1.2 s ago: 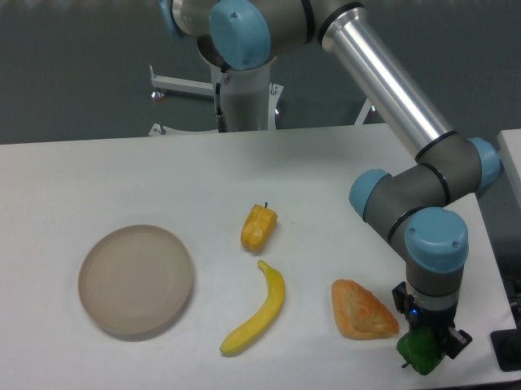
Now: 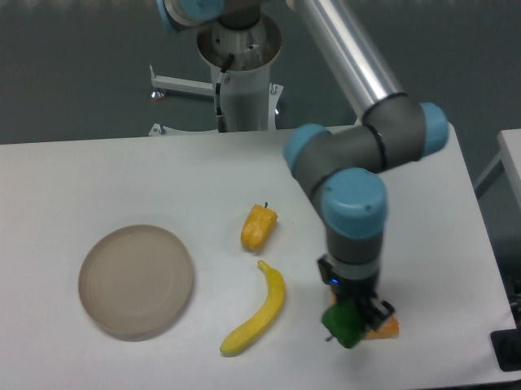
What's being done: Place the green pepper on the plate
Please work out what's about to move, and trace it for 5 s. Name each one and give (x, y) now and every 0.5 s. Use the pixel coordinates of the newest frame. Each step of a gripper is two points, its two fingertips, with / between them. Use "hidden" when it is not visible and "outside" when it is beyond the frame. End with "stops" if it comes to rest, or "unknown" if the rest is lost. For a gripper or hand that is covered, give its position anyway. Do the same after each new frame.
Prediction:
green pepper: (344, 323) (253, 298) (168, 278) (130, 279) (127, 280) (128, 281) (129, 282) (130, 281) stops
gripper: (369, 325)/(346, 303) (269, 298)/(246, 280) (183, 270)/(162, 255) (141, 278)/(119, 265) (141, 279)/(121, 265) (143, 281)/(122, 267) (144, 280)/(123, 267) (151, 283)/(118, 261) (153, 282)/(116, 259) (172, 281)/(136, 256) (243, 276)/(210, 249)

